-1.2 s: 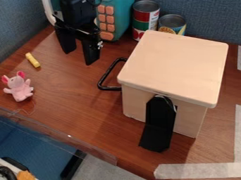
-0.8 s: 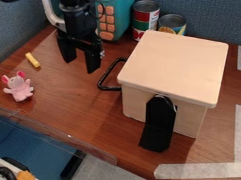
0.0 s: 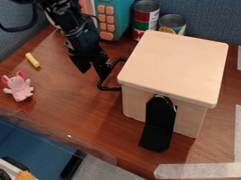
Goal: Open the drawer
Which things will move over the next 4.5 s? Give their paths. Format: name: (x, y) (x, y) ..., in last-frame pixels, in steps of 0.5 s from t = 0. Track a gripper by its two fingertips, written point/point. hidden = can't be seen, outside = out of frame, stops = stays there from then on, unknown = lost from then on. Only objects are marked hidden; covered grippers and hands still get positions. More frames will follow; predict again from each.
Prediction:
wooden drawer with red front: (160, 83) (160, 83) (160, 83) (153, 82) (142, 79) (134, 77) (126, 75) (119, 74) (117, 75) (116, 75)
black robot gripper: (85, 72)/(105, 79) (95, 70)/(113, 77) (102, 77)/(118, 82) (98, 77)/(108, 80) (87, 73)/(92, 74) (76, 70)/(82, 72) (68, 68)/(74, 70) (60, 67)/(66, 69) (54, 68)/(63, 73) (48, 69)/(61, 77)

